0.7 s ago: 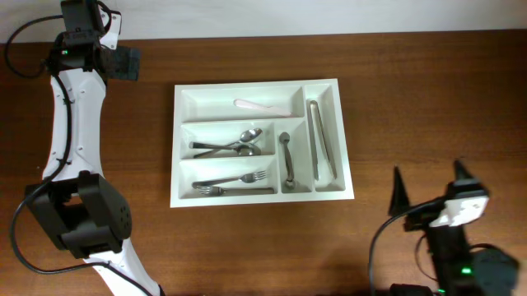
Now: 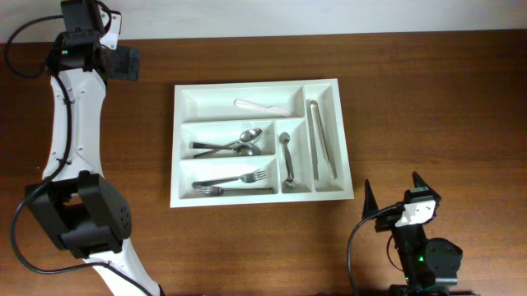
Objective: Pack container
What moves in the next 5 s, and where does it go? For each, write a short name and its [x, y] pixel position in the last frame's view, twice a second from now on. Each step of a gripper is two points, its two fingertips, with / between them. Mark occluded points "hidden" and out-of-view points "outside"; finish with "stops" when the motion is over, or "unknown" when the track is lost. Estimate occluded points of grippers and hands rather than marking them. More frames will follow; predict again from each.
robot's left gripper: [85, 57]/[129, 63] [85, 57]/[129, 63] [85, 57]/[129, 63] [86, 61]/[130, 67] outside/[82, 47] [41, 173]/[116, 170] [116, 190]/[164, 183] [129, 191]/[172, 185] stops

